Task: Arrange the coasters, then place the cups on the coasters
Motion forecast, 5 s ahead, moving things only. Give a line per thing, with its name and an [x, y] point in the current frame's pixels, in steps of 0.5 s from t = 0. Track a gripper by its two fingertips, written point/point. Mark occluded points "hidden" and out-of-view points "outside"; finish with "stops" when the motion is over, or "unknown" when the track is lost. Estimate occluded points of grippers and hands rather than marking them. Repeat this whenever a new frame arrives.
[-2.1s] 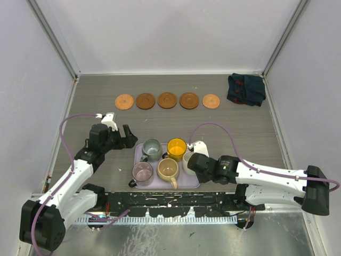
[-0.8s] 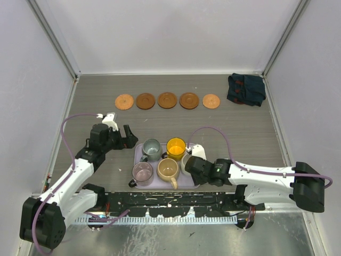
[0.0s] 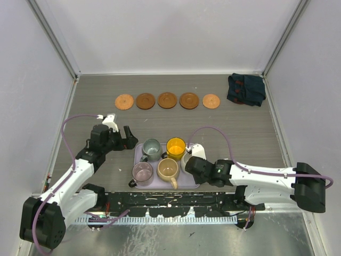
white mug: [190, 164] [192, 158] [198, 133] [203, 107] [207, 95] [209, 93] [211, 92] [211, 94] stops
robot's left gripper: [121, 140]/[137, 140] [121, 140]/[137, 139] [121, 140]/[137, 139] [121, 136]/[137, 136] [120, 128]/[136, 126] stops
robot's right gripper: [195, 177]/[198, 175] [197, 172]/[200, 170] [200, 151]/[203, 150] [209, 119]/[212, 119] [213, 101]/[216, 102] [210, 102]/[213, 102] [210, 102]/[213, 102] [210, 105]/[213, 105] stops

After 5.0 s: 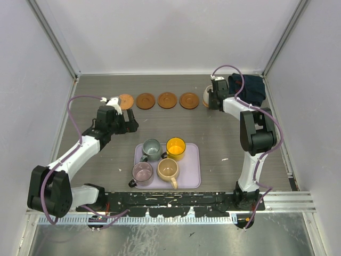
yellow mug with black handle: [175, 149] [175, 149] [175, 149] [175, 149] [175, 149] [175, 149] [175, 149] [174, 148] [178, 148] [182, 149] [183, 149]
robot's left gripper: [121, 126]/[138, 124] [121, 126]/[138, 125] [122, 126]/[138, 125] [122, 126]/[139, 125] [123, 127]/[139, 125] [125, 127]/[141, 125] [126, 130]/[142, 128] stops
robot's right gripper: [211, 106]/[214, 106] [211, 106]/[215, 106] [209, 104]/[216, 104] [212, 104]/[219, 104] [209, 112]/[219, 112] [183, 140]/[192, 137] [181, 150]/[190, 147] [181, 149]/[183, 148] [185, 142]/[186, 141] [186, 138]/[193, 134] [186, 143]/[196, 138]

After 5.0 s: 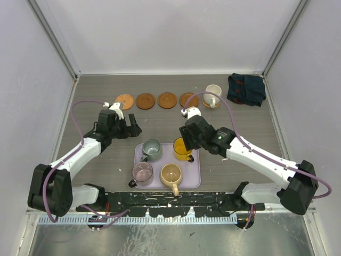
yellow mug with black handle: [183, 149] [183, 149] [183, 149] [182, 148] [182, 148] [182, 148] [182, 147] [184, 140] [181, 119] [184, 100] [190, 91]
robot's right gripper: [186, 143]/[196, 139] [188, 159]/[198, 153] [188, 161]/[197, 157] [187, 161]/[194, 158] [187, 161]/[192, 159] [188, 160]/[190, 159] [187, 159]/[189, 158] [190, 155]/[192, 154] [186, 133]/[189, 132] [184, 106]/[187, 106] [187, 102]/[189, 102]

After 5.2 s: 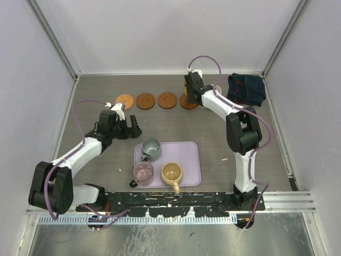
robot's right gripper: [191, 100]/[194, 100] [191, 103]/[194, 103] [190, 106]/[193, 106] [189, 107]/[192, 106] [189, 107]/[191, 107] [189, 107]/[192, 107] [189, 106]/[191, 106] [187, 106]/[192, 105] [187, 104]/[193, 104] [191, 114]/[197, 113] [185, 151]/[192, 148]

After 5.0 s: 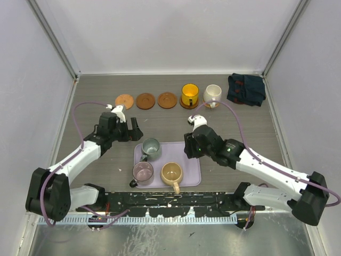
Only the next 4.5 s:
tan mug: [172, 175] [172, 175] [172, 175] [171, 175] [171, 175] [171, 174] [172, 171] [177, 155] [183, 122] [172, 94]
robot's left gripper: [127, 134]/[142, 134] [129, 137]/[145, 138] [129, 140]/[145, 140] [129, 143]/[145, 143] [128, 144]/[144, 144] [128, 144]/[144, 145] [129, 144]/[144, 145] [128, 144]/[144, 145] [128, 144]/[144, 145] [127, 138]/[144, 139]
robot's right gripper: [185, 151]/[193, 148] [178, 174]/[187, 169] [175, 189]/[186, 182] [176, 188]/[184, 184] [171, 190]/[177, 187] [174, 188]/[177, 186] [176, 185]/[179, 183] [179, 172]/[183, 170] [185, 137]/[189, 136] [173, 107]/[176, 106]

